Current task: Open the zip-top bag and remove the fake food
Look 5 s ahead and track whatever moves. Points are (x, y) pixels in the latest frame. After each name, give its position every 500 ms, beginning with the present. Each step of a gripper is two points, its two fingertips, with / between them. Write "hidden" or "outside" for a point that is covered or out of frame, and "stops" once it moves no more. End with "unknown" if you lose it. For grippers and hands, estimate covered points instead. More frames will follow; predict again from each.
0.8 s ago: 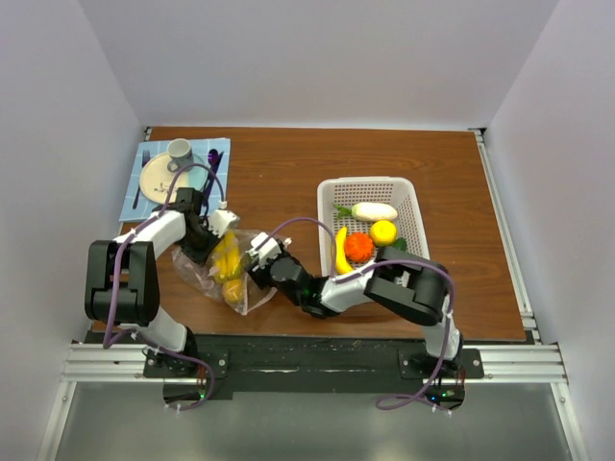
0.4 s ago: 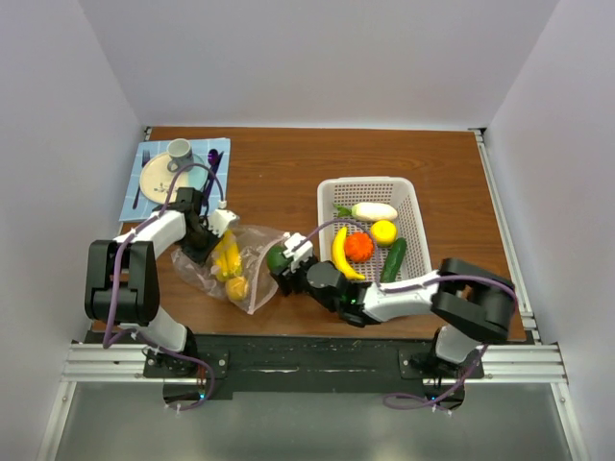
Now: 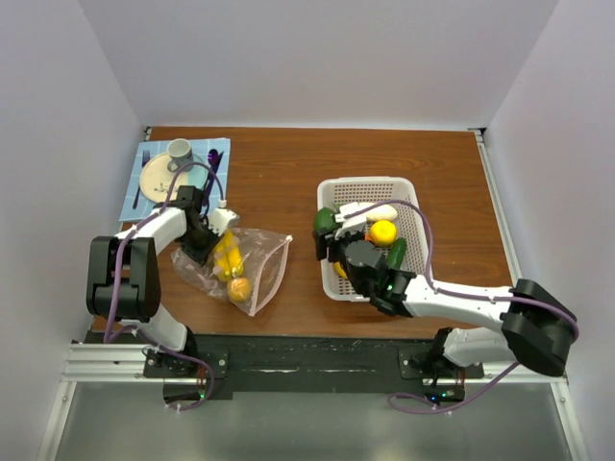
green avocado: (326, 221) (338, 232) (339, 234) (343, 226) (344, 225) (345, 226) (345, 224) (347, 219) stops
small orange fruit: (239, 289) (240, 289) (240, 289) (234, 294) (225, 299) (230, 291) (249, 277) (298, 251) hidden (340, 240) (340, 240)
red-orange pumpkin: (358, 247) (362, 248) (367, 250) (371, 252) stops
robot's right gripper: (315, 232)/(336, 225) (303, 243)/(335, 228) (268, 287)/(286, 263) (240, 299)/(256, 270) (225, 317)/(237, 286) (224, 302)/(242, 274) (246, 286)/(259, 270) (285, 265)/(301, 250) (316, 235)/(348, 225) (286, 254)/(295, 247) (264, 287)/(274, 273)

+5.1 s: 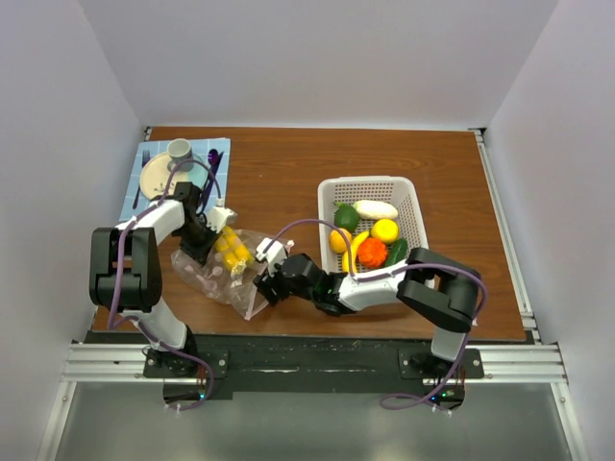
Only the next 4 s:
clear zip-top bag: (231, 270) (223, 265) (220, 263) (222, 268) (224, 265) (234, 257) (242, 256) stops
yellow banana bunch: (233, 249) (229, 250) (228, 250) (232, 261) (267, 262) (308, 207) (356, 218) (363, 226) (365, 227)
robot's left gripper: (204, 264)/(204, 264) (204, 264)/(204, 264) (204, 264)/(204, 264) (204, 263)/(204, 263) (199, 259)/(199, 259) (202, 254)/(202, 254) (205, 194)/(229, 208) (212, 193)/(235, 206) (225, 189)/(248, 204)
robot's right gripper: (257, 288)/(271, 270) (227, 278)/(246, 253) (219, 275)/(236, 250) (227, 274)/(228, 273) (261, 285)/(262, 283) (304, 212)/(305, 210) (348, 205)/(351, 204) (356, 204)/(390, 203) (365, 203)/(401, 203)

